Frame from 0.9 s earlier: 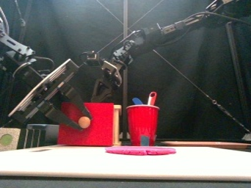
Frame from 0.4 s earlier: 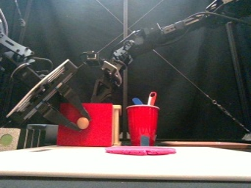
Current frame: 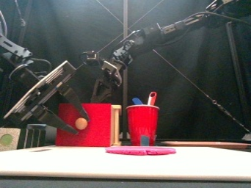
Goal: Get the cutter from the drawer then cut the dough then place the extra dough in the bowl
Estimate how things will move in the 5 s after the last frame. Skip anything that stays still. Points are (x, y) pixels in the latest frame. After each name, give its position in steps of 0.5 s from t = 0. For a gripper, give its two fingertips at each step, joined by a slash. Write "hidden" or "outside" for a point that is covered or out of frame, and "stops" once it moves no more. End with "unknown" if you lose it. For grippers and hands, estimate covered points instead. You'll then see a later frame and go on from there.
robot's left gripper: (64, 127)/(82, 110) (62, 128)/(82, 107) (50, 116)/(69, 95) (69, 56)/(67, 30) (65, 36)/(54, 19) (58, 37)/(49, 25) (59, 49)/(49, 38) (55, 49)/(44, 38) (53, 47)/(40, 36) stops
robot's right gripper: (98, 105)/(98, 105) (97, 105)/(98, 105) (97, 105)/(97, 105) (96, 104)/(96, 104) (94, 99)/(94, 99) (95, 83)/(99, 92) (92, 87)/(97, 95) (88, 96)/(94, 103) (89, 107)/(95, 112) (90, 108)/(92, 110) (86, 82)/(88, 84)

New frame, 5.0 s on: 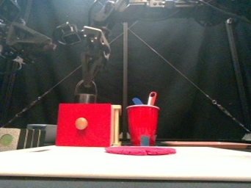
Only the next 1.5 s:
round metal dough cutter: (86, 95) (105, 81) (158, 92) (198, 106)
robot's left gripper: (52, 48)/(40, 37) (52, 48)/(39, 37) (58, 47)/(48, 37) (65, 41)/(57, 30)
robot's right gripper: (86, 80)/(88, 83) (101, 64)/(103, 67) (149, 73)/(149, 77) (189, 85)/(187, 89)

